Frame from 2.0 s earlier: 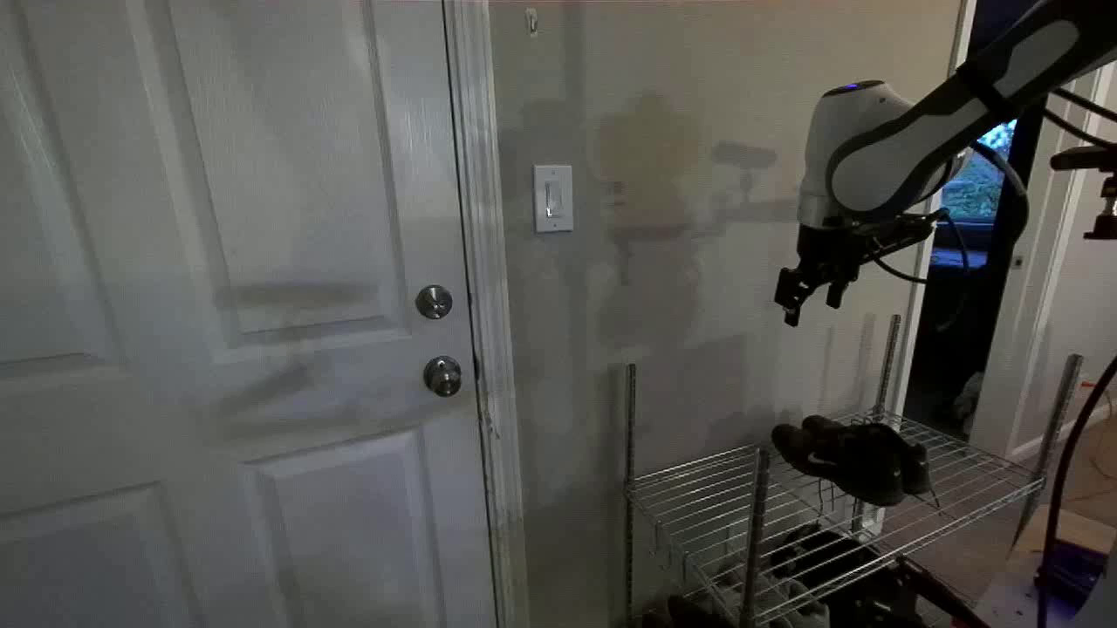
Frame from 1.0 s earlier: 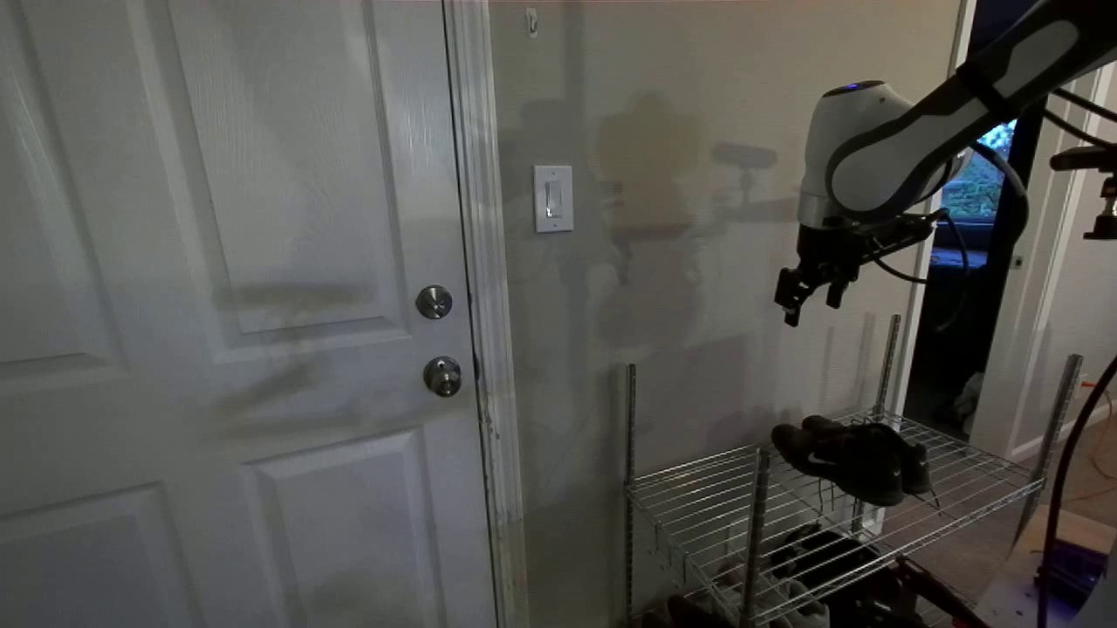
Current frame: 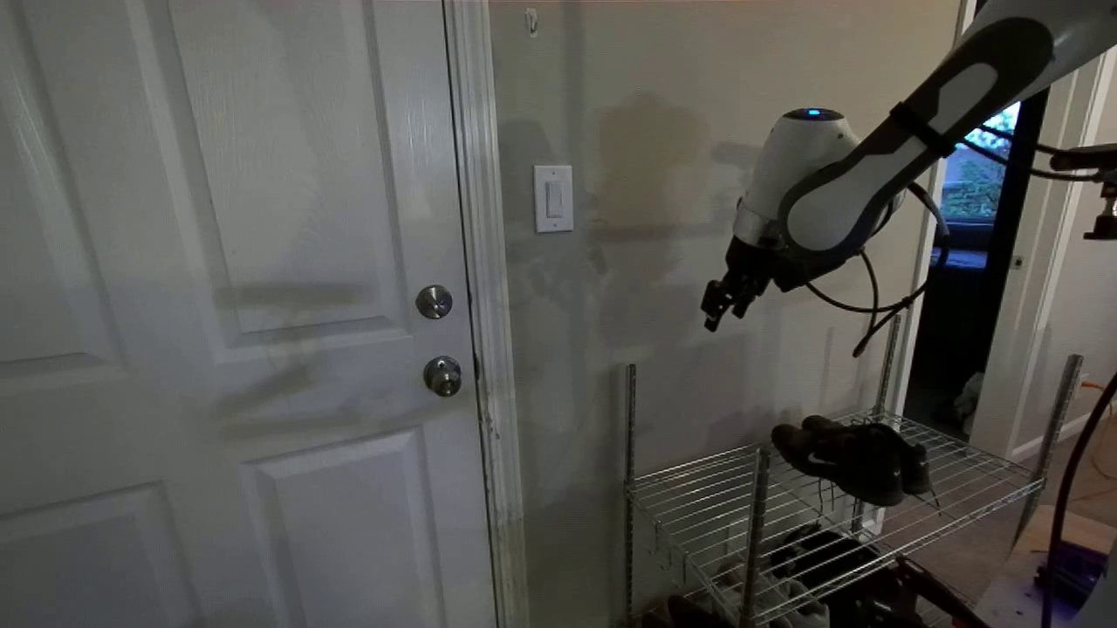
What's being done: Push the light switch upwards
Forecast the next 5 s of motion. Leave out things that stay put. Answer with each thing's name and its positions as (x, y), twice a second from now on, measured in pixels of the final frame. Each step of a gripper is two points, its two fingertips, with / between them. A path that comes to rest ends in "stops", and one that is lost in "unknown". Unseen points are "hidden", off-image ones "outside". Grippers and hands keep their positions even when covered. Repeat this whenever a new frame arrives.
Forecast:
gripper: (738, 315)/(711, 327) (688, 319)/(678, 324) (667, 320)/(666, 321) (663, 291)/(662, 292) (661, 269)/(660, 270) (625, 259)/(624, 260) (603, 232)/(602, 232) (591, 204)/(590, 204) (571, 199)/(570, 199) (573, 208)/(572, 209) (573, 215)/(572, 216)

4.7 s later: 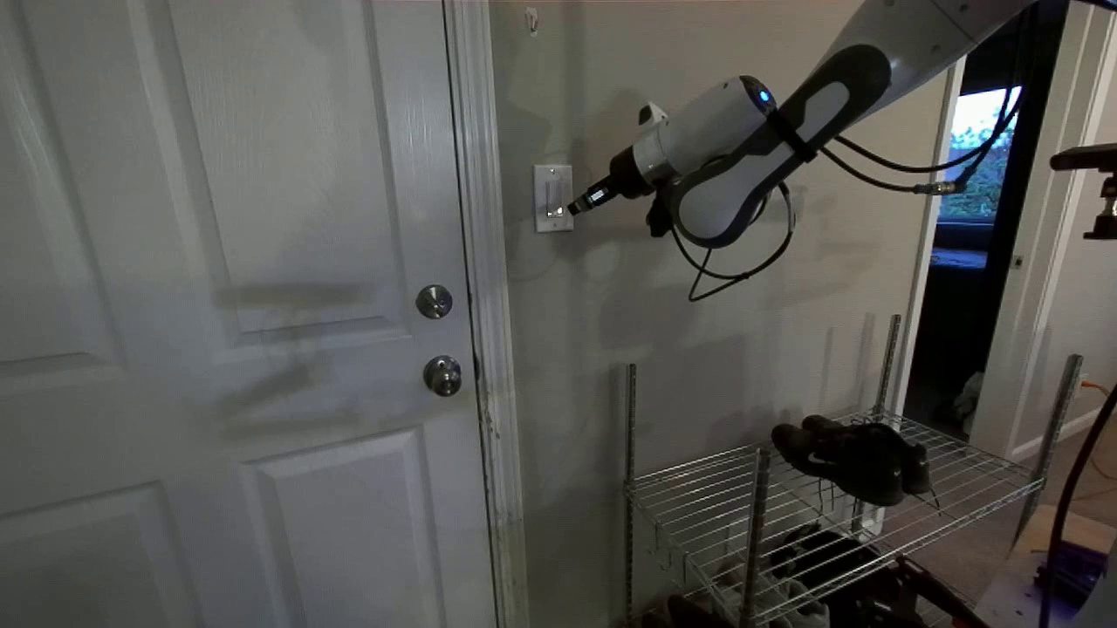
gripper: (572, 210)/(571, 210) (574, 215)/(573, 216) (574, 215)/(572, 215) (566, 187)/(565, 188) (544, 184)/(542, 185) (553, 191)/(552, 191) (566, 182)/(565, 182) (565, 189)/(564, 189) stops

